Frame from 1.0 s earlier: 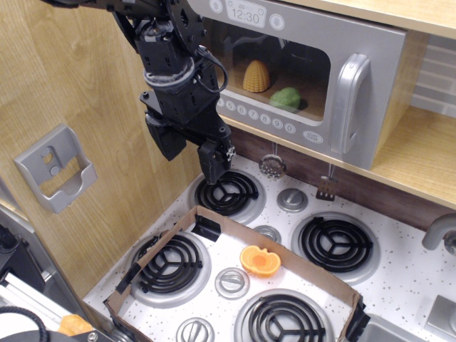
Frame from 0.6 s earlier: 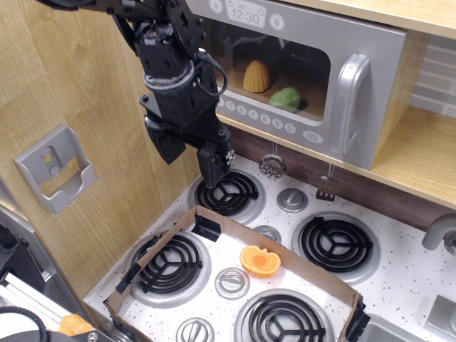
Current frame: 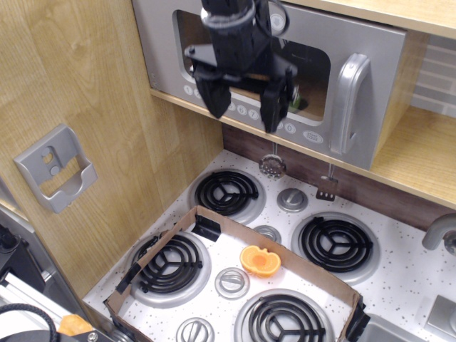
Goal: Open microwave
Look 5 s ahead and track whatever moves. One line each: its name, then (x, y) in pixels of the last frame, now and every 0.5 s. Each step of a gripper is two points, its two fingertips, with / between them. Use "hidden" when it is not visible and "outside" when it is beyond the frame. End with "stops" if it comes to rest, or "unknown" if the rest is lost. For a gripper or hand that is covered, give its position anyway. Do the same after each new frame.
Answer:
grey microwave door: (265, 71) (265, 71) (265, 71) (265, 71) (262, 74) (256, 81) (251, 84) stops
black robot gripper: (217, 118)/(271, 132) (261, 107)/(316, 120) (298, 120)/(352, 135) (317, 117)/(350, 128) (314, 125)/(341, 135) (302, 137)/(328, 147) (269, 148)/(317, 163) (258, 178)/(328, 195) (353, 188)/(420, 216) (409, 165)/(453, 195) (399, 143)/(435, 190)

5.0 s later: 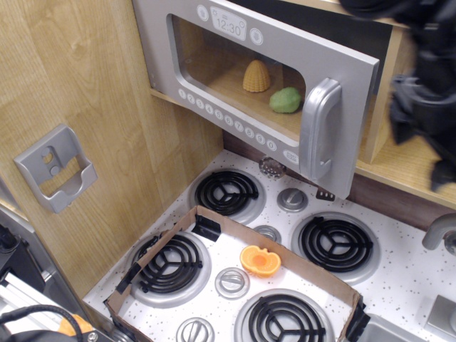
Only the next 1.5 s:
grey microwave door: (250, 85) (235, 96) (207, 116) (188, 126)
black robot gripper: (399, 143)/(435, 190) (339, 163)/(378, 204) (279, 188)/(329, 222) (256, 200)/(309, 237)

